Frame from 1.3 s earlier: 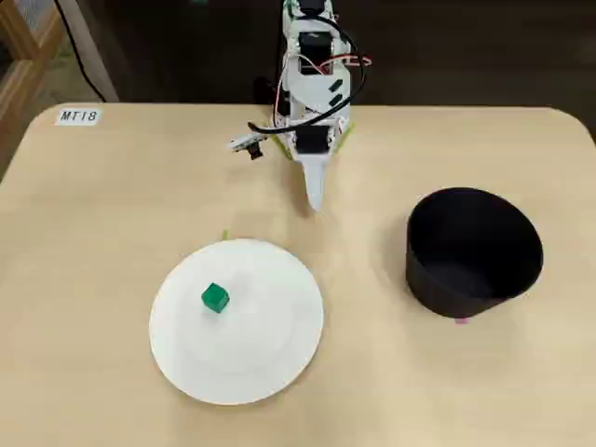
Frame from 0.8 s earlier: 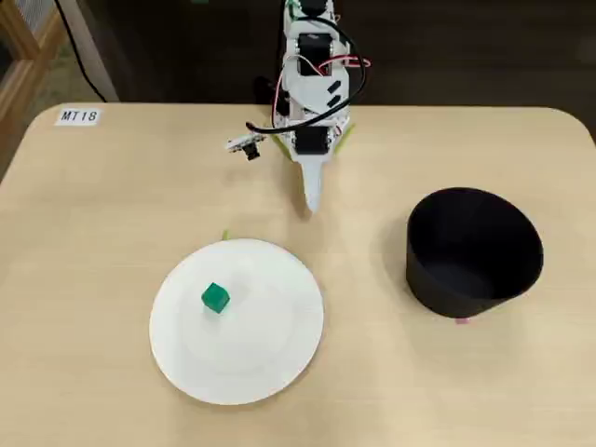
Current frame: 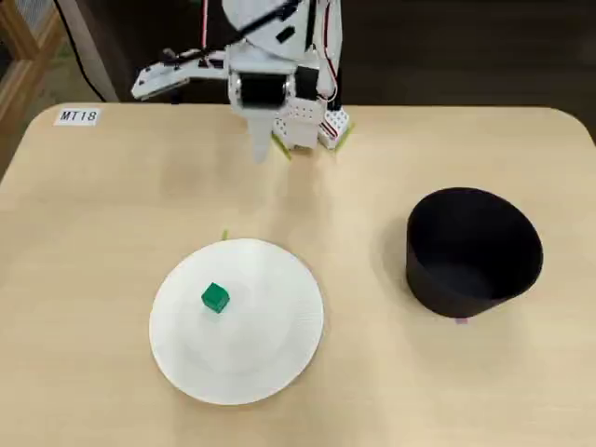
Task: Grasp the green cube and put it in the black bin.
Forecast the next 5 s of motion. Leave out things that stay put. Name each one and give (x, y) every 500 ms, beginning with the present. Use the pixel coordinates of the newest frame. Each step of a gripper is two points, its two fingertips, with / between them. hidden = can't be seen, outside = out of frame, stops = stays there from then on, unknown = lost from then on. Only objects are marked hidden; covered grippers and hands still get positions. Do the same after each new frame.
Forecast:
green cube: (215, 298) (215, 298) (215, 298) (215, 298) (215, 298) (215, 300) (214, 302) (224, 305) (249, 307) (389, 252) (473, 213)
white robot gripper: (260, 163)/(261, 158) (237, 220)/(238, 215) (239, 255)/(241, 250) (220, 280)/(226, 272) (192, 310)/(220, 282) (187, 323)/(222, 288) (197, 320)/(222, 294) (213, 321)/(231, 299) (239, 329)/(253, 304) (393, 273)/(384, 254) (484, 231)/(463, 215)

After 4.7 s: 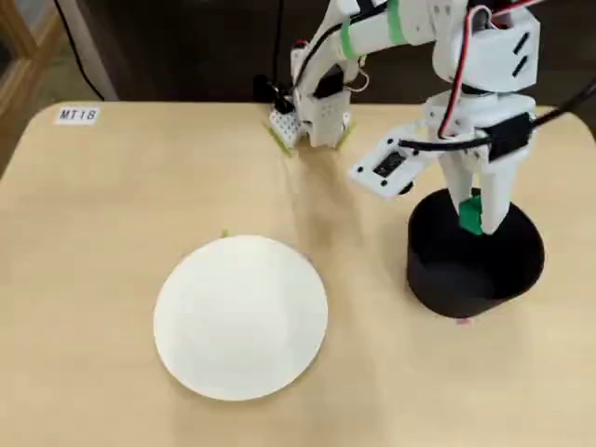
green cube: (475, 215) (471, 212) (438, 243) (442, 267) (443, 272) stops
white robot gripper: (489, 234)/(466, 219) (481, 229)/(462, 213) (493, 236)/(464, 212) (383, 203)/(376, 194) (329, 199)/(328, 195) (310, 203)/(310, 199) stops

